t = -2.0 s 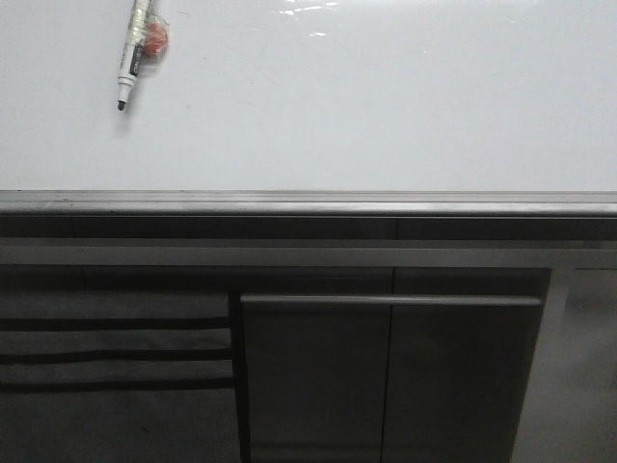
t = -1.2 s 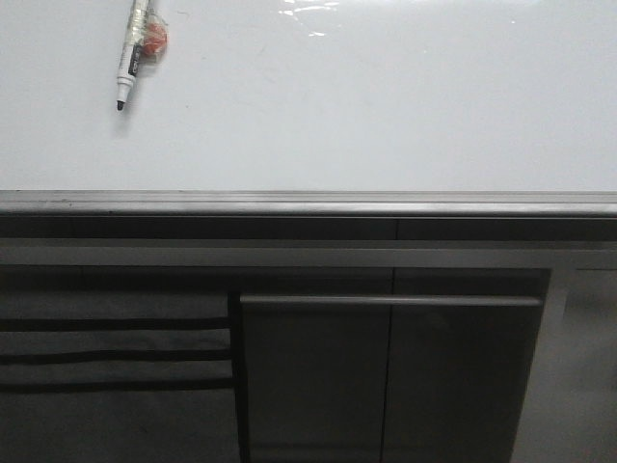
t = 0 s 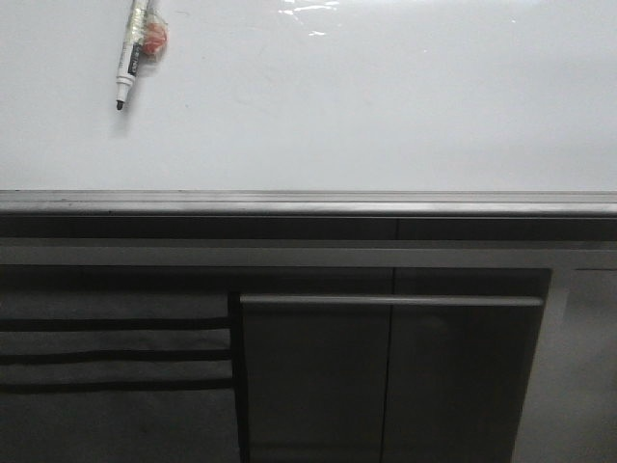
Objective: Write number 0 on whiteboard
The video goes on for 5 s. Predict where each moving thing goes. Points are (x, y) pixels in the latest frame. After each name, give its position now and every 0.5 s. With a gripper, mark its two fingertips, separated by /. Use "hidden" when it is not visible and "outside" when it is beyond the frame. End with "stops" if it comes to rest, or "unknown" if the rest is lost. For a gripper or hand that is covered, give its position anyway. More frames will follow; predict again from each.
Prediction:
whiteboard marker with taped red magnet: (138, 47) (138, 47) (138, 47) (138, 47) (138, 47) (139, 46) (122, 51) (169, 64) (236, 61) (289, 57) (300, 45)
left gripper: outside outside (66, 41)/(0, 35) (132, 53)/(60, 53) (150, 75)/(93, 73) (145, 77)/(120, 73) (102, 103)/(89, 90) (123, 129)/(116, 110) (174, 137)/(172, 114) (214, 143)/(216, 116) (218, 124)/(216, 97)
right gripper: outside outside outside outside outside outside outside outside outside (370, 82)/(379, 46) (382, 58)/(385, 37)

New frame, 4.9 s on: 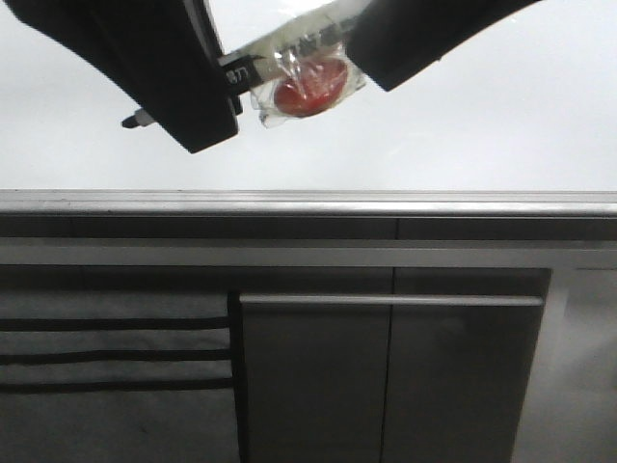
whiteboard marker with taped red magnet: (289, 56) (342, 2) (425, 9) (468, 20) (402, 61) (385, 66) (340, 101) (304, 94) (299, 79) (299, 75) (186, 35)
left gripper: (214, 141)/(216, 115) (234, 55)/(217, 24) outside outside outside outside outside (24, 89)/(37, 46) (181, 118)/(183, 75) (247, 149)/(241, 114) (178, 81)/(160, 62)
right gripper: (366, 72)/(371, 46) (443, 1)/(439, 0) (499, 11)/(501, 5) (510, 23)/(520, 14) (421, 61)/(437, 54) (403, 60)/(420, 56) (377, 110)/(389, 84) (366, 111)/(374, 63) (358, 96)/(367, 47) (358, 92)/(367, 41) outside

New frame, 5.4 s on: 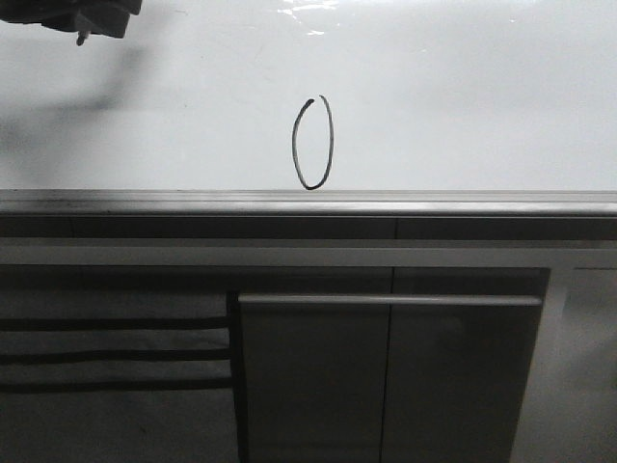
whiteboard marker with taped red magnet: (96, 3) (105, 26) (115, 34) (118, 38) stops
left gripper: (123, 27)/(94, 21) (115, 70)/(91, 63) (129, 79)/(99, 72) (137, 87)/(97, 80) outside outside outside outside outside outside outside

